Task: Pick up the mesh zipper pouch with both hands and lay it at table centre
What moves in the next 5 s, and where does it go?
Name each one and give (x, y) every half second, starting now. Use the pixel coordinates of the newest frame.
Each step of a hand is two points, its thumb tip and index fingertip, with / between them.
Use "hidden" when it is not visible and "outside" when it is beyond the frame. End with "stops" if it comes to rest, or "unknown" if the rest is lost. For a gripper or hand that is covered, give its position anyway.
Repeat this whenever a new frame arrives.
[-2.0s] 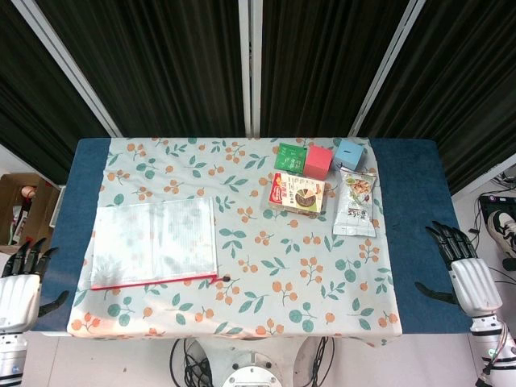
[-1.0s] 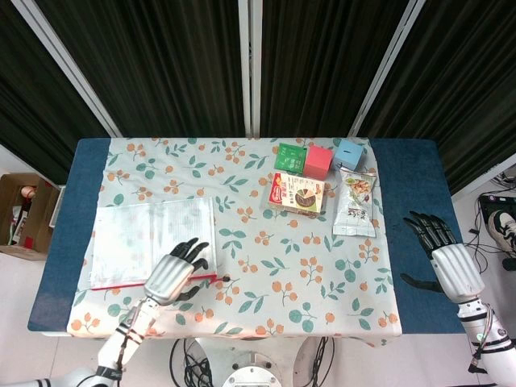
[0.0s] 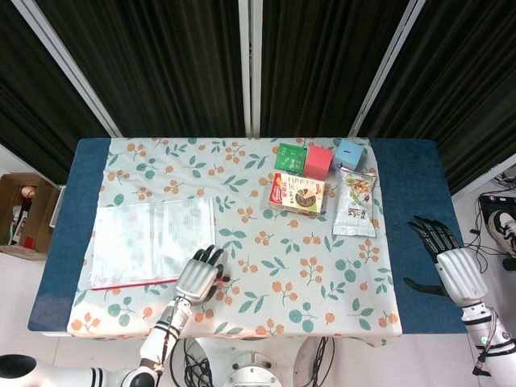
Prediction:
mesh zipper pouch: (154, 243) (152, 242) (152, 242) (163, 243) (169, 243) (169, 245) stops
left robot hand: (217, 286)/(222, 273) (215, 282)/(219, 272) (222, 282)/(224, 274) (226, 271)/(228, 265) (219, 251)/(220, 246) (197, 245)/(199, 240) (178, 247)/(178, 242) (178, 250)/(180, 245) stops
right robot hand: (404, 279)/(408, 223) (404, 279)/(408, 223) (403, 280)/(406, 223) (383, 271)/(382, 213) (340, 249)/(322, 197) (293, 235)/(262, 191) (255, 245)/(218, 208) (214, 248)/(184, 224) (204, 252)/(184, 237) (198, 251)/(187, 242) (192, 248)/(188, 244)

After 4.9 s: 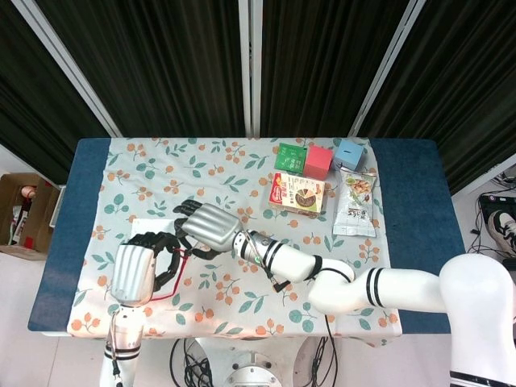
mesh zipper pouch: (164, 247) (172, 243) (194, 230) (220, 209) (233, 200) (241, 195) (243, 195) (242, 203) (241, 206) (245, 217) (254, 247)
left robot hand: (177, 252)/(178, 248) (176, 247)/(177, 243) (177, 243)/(178, 239) (181, 241)/(181, 237) (184, 241)/(184, 237) (182, 245)/(182, 241) (173, 250)/(174, 246) (163, 253)/(163, 249) (156, 255)/(155, 246) (156, 257)/(149, 226) (145, 249)/(130, 208)
right robot hand: (192, 251)/(188, 247) (194, 237)/(191, 233) (201, 222)/(198, 218) (204, 213)/(201, 209) (206, 205)/(204, 201) (215, 191)/(214, 187) (227, 185)/(226, 180) (230, 188)/(229, 184) (231, 193)/(230, 189) (231, 211)/(230, 207) (264, 250)/(262, 246)

